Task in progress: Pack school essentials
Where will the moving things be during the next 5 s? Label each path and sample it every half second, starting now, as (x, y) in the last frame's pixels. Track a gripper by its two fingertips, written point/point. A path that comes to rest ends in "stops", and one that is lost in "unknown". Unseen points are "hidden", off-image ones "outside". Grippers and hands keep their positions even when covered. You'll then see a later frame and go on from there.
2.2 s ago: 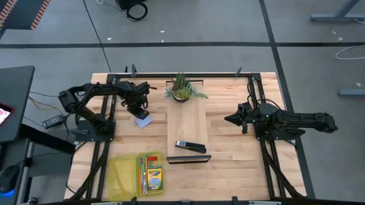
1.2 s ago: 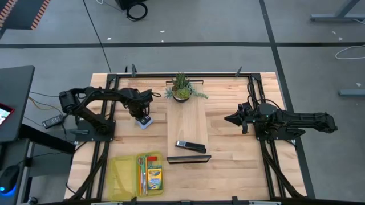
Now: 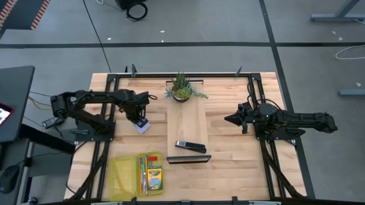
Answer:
lavender sticky note pad: (142, 126) (141, 124) (141, 122) (140, 128) (139, 134) (139, 142) (143, 155) (146, 166) (145, 171) (147, 167) (148, 164)
robot's left gripper: (137, 123)/(137, 123) (136, 124)/(136, 124) (135, 121)/(135, 121) (133, 118)/(133, 118) (129, 129)/(129, 129) (135, 138)/(135, 138) (139, 152)/(139, 152) (141, 162)/(141, 162) (141, 166)/(141, 166) (145, 159)/(145, 159) (144, 157)/(144, 158)

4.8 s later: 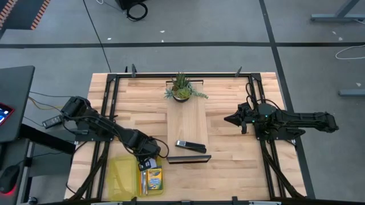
robot's left gripper: (144, 158)/(144, 158) (141, 154)/(142, 158) (146, 166)/(146, 170) (142, 161)/(142, 164) (141, 157)/(141, 160) (136, 141)/(136, 142) (147, 131)/(147, 131) (145, 125)/(145, 125) (142, 116)/(142, 116) (135, 98)/(136, 100) (137, 101)/(138, 102)

